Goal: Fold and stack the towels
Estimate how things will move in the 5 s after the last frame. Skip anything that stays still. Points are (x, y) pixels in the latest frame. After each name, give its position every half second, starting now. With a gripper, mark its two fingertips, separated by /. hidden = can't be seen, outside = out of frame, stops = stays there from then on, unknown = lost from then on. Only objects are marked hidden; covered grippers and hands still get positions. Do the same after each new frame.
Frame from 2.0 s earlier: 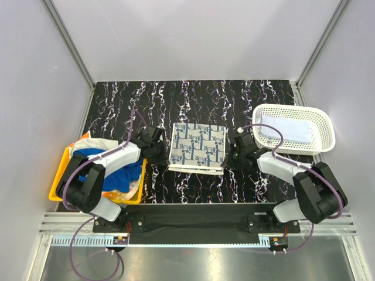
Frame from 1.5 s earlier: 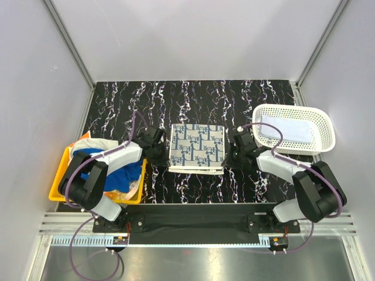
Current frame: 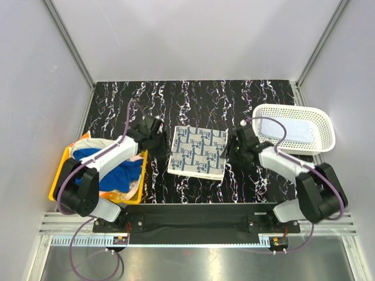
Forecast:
robot's left gripper: (164, 155)/(171, 154) (169, 133)/(177, 132) (165, 133)/(173, 131) (166, 131)/(174, 128) (169, 128)/(174, 127) (171, 127)/(174, 126) (173, 126)/(173, 126) (174, 121)/(174, 121) (171, 127)/(171, 127) (172, 144)/(172, 144) (165, 150)/(173, 148)
robot's right gripper: (222, 157)/(229, 160) (222, 137)/(229, 139) (218, 128)/(224, 129) (219, 127)/(225, 128) (220, 127)/(224, 128) (221, 127)/(223, 127) (222, 127)/(222, 127) (223, 123)/(223, 123) (225, 131)/(225, 131) (227, 146)/(228, 147) (227, 149)/(231, 151)

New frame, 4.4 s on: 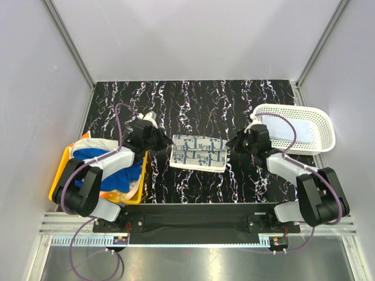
robot's left gripper: (172, 142)/(172, 142) (167, 150)/(173, 148) (164, 155)/(172, 153) (165, 155)/(171, 154) (167, 154)/(173, 152) (171, 152)/(173, 152) (174, 148)/(174, 148) stops
robot's right gripper: (227, 144)/(228, 144) (228, 149)/(232, 151) (222, 155)/(227, 157) (222, 156)/(228, 158) (223, 156)/(228, 158) (224, 156)/(225, 156) (224, 154)/(224, 154) (223, 152)/(227, 154) (221, 153)/(228, 156) (225, 157)/(226, 157) (227, 156)/(227, 157)

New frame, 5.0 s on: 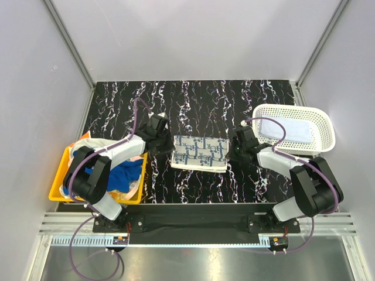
blue and cream patterned towel: (200, 154) (200, 154) (200, 154) (200, 155) (200, 156) (200, 156) (199, 157) (199, 157) (199, 157) (204, 156) (226, 145)
robot's left gripper: (174, 148)/(174, 148) (174, 148)/(174, 148) (174, 148)/(174, 148) (173, 147)/(173, 147) (171, 149)/(171, 149) (170, 161)/(170, 161) (163, 161)/(170, 160) (178, 151)/(185, 151) (183, 164)/(187, 164) (182, 158)/(187, 157) (169, 149)/(175, 150)
robot's right gripper: (227, 157)/(227, 157) (226, 155)/(230, 156) (228, 154)/(228, 154) (229, 149)/(229, 149) (228, 157)/(228, 157) (228, 168)/(228, 168) (226, 165)/(235, 167) (221, 160)/(232, 162) (219, 158)/(227, 160) (221, 158)/(221, 158) (239, 139)/(239, 139)

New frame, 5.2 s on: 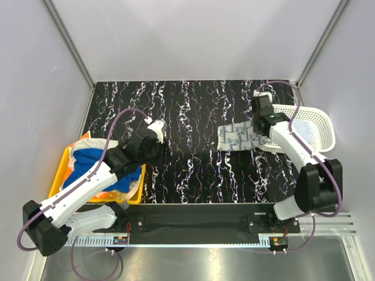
blue and cream patterned towel: (244, 135) (258, 131) (272, 127) (280, 126) (285, 126) (288, 127) stops
robot's left gripper: (166, 157)/(172, 159) (163, 165)/(168, 167) (162, 166)/(167, 168) (162, 166)/(167, 168) (162, 166)/(167, 168) (162, 166)/(167, 169) (158, 164)/(164, 167) (122, 153)/(132, 148) (110, 168)/(118, 160) (115, 164)/(115, 164) (104, 163)/(110, 154)
robot's right gripper: (262, 129)/(262, 129) (284, 125)/(284, 125) (297, 126)/(297, 126) (299, 128)/(299, 128) (308, 123)/(308, 123) (305, 124)/(316, 126) (301, 114)/(318, 126) (222, 133)/(240, 137) (212, 144)/(229, 146) stops

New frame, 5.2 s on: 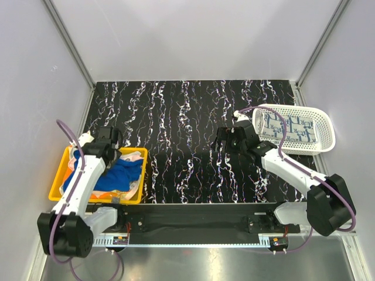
solid blue towel: (102, 173) (105, 167) (115, 157) (156, 151) (191, 160) (195, 152) (189, 143) (189, 143) (189, 143) (191, 142) (193, 142)
robot's left gripper: (104, 171)/(112, 159) (106, 164)/(106, 164) (115, 126)/(115, 126) (190, 116)/(190, 116) (236, 158)/(236, 158) (225, 104)/(225, 104) (201, 118)/(207, 118) (162, 121)/(176, 118) (145, 137)/(158, 133) (141, 140)/(154, 137) (143, 140)/(155, 138)
robot's right gripper: (213, 146)/(230, 148) (214, 147)/(231, 148) (214, 142)/(231, 143) (228, 123)/(248, 127) (252, 121)/(272, 128) (252, 123)/(272, 130) (241, 126)/(259, 132) (209, 147)/(223, 148) (178, 183)/(186, 181) (167, 181)/(174, 180) (178, 178)/(178, 178)

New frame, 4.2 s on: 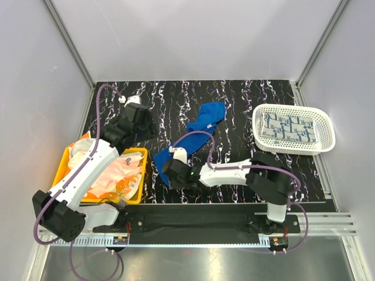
solid blue towel: (189, 143) (192, 142) (194, 141) (195, 141) (196, 140) (196, 139) (196, 139) (196, 137) (193, 126) (200, 114) (205, 115)
robot's left gripper: (142, 135)/(156, 132) (141, 141)/(154, 138) (150, 142)/(161, 140) (168, 157)/(179, 156) (176, 164)/(186, 164) (179, 169)/(187, 169) (181, 171)/(185, 171) (179, 167)/(179, 167) (160, 107)/(160, 107) (144, 71)/(144, 71) (141, 71)/(141, 71)
robot's right gripper: (170, 184)/(178, 182) (171, 180)/(171, 180) (182, 165)/(182, 165) (199, 141)/(199, 141) (201, 137)/(201, 137) (203, 136)/(203, 136) (202, 135)/(202, 135) (203, 134)/(203, 134) (217, 98)/(217, 98) (246, 63)/(246, 63) (269, 68)/(269, 68)

